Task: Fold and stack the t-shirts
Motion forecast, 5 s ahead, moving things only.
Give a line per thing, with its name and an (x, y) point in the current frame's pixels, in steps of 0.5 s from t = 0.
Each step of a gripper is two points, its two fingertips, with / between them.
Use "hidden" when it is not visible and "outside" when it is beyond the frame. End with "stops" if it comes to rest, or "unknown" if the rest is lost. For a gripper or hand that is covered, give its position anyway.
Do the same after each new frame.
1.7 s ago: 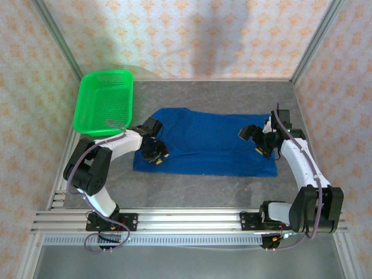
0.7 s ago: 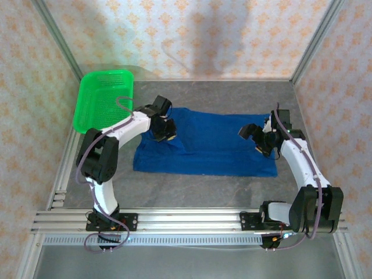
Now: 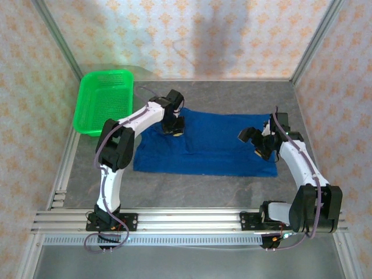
blue t-shirt: (204, 144) (204, 143) (205, 143) (204, 143) (202, 147) (200, 152) stops
robot's left gripper: (180, 133)/(180, 133) (181, 131)/(181, 131) (171, 126)/(185, 122) (153, 151)/(164, 146) (143, 162)/(152, 158) (137, 163)/(150, 156) (155, 100)/(169, 94) (153, 106)/(165, 103) (151, 113)/(161, 111) (154, 121)/(157, 120) (153, 123)/(153, 123)
robot's right gripper: (241, 139)/(255, 150) (240, 140)/(254, 152) (241, 142)/(255, 154) (236, 149)/(251, 160) (246, 156)/(260, 167) (251, 159)/(267, 170) (262, 109)/(276, 121) (254, 114)/(266, 124) (251, 119)/(263, 129) (247, 114)/(260, 125) (247, 114)/(260, 124)

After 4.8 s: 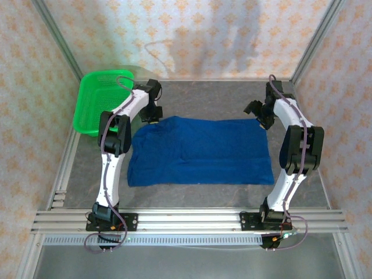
robot's left gripper: (154, 122)/(154, 122) (154, 123)/(154, 123) (157, 146)/(157, 146) (148, 141)/(165, 138) (160, 134)/(171, 131) (172, 135)/(173, 135) (175, 155)/(183, 156) (174, 146)/(186, 147) (179, 142)/(188, 144) (181, 143)/(187, 144) (185, 142)/(186, 142)
robot's right gripper: (247, 114)/(260, 124) (247, 114)/(260, 124) (247, 114)/(260, 125) (247, 118)/(259, 128) (245, 121)/(258, 132) (244, 123)/(257, 134) stops

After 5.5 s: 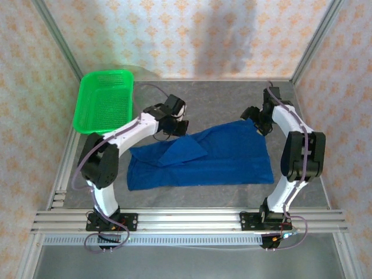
blue t-shirt: (205, 158) (203, 156) (201, 154) (199, 151) (197, 149) (197, 149) (197, 149) (197, 149) (197, 148) (197, 149) (199, 153)
robot's left gripper: (183, 131)/(183, 131) (170, 117)/(170, 117) (158, 101)/(158, 101) (151, 92)/(151, 92) (153, 86)/(153, 86) (151, 87)/(151, 87) (150, 88)/(150, 88) (149, 92)/(149, 92) (146, 89)/(146, 89) (143, 97)/(143, 97) (138, 114)/(138, 114)
robot's right gripper: (244, 120)/(257, 130) (249, 114)/(260, 126) (251, 107)/(262, 118) (253, 111)/(263, 119) (252, 111)/(262, 117) (255, 115)/(264, 119) (255, 115)/(255, 115) (258, 114)/(258, 114) (261, 111)/(261, 111) (263, 115)/(263, 115) (265, 121)/(265, 121)

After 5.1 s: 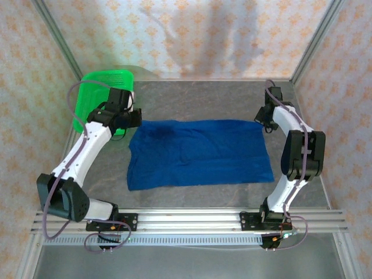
blue t-shirt: (199, 153) (200, 156) (200, 159) stops
robot's left gripper: (137, 118)/(137, 118) (137, 130)/(137, 130) (139, 149)/(139, 149) (140, 160)/(140, 160) (137, 167)/(137, 167) (139, 173)/(139, 173) (136, 177)/(136, 177) (128, 179)/(139, 176) (147, 158)/(160, 154) (154, 157)/(163, 155) (159, 156)/(164, 155)
robot's right gripper: (265, 123)/(265, 123) (267, 129)/(267, 129) (267, 133)/(267, 133) (267, 135)/(267, 135) (267, 141)/(267, 141) (266, 146)/(266, 146) (266, 148)/(266, 148) (263, 146)/(271, 150) (253, 138)/(267, 148) (240, 140)/(253, 149) (239, 139)/(252, 148)

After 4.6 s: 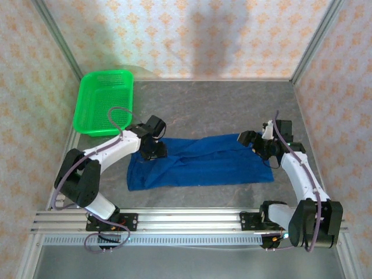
robot's left gripper: (154, 157)/(163, 155) (159, 156)/(164, 155) (163, 160)/(163, 160) (169, 169)/(169, 169) (171, 166)/(180, 168) (177, 169)/(179, 169) (180, 169)/(182, 169) (159, 152)/(161, 151) (157, 152)/(159, 152) stops
robot's right gripper: (240, 140)/(253, 149) (239, 139)/(252, 148) (239, 135)/(252, 144) (239, 134)/(252, 143) (238, 134)/(252, 144) (237, 134)/(251, 144) (241, 139)/(255, 148) (252, 147)/(262, 155) (256, 142)/(264, 148) (257, 144)/(263, 149) (264, 146)/(264, 146)

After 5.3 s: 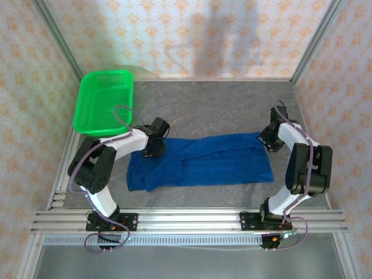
robot's right gripper: (266, 145)/(267, 145) (259, 144)/(263, 149) (260, 146)/(264, 152) (263, 146)/(265, 149) (264, 147)/(264, 147) (268, 148)/(268, 148) (262, 141)/(264, 145) (260, 142)/(263, 148) (263, 144)/(263, 144) (265, 145)/(265, 145) (267, 148)/(267, 148)

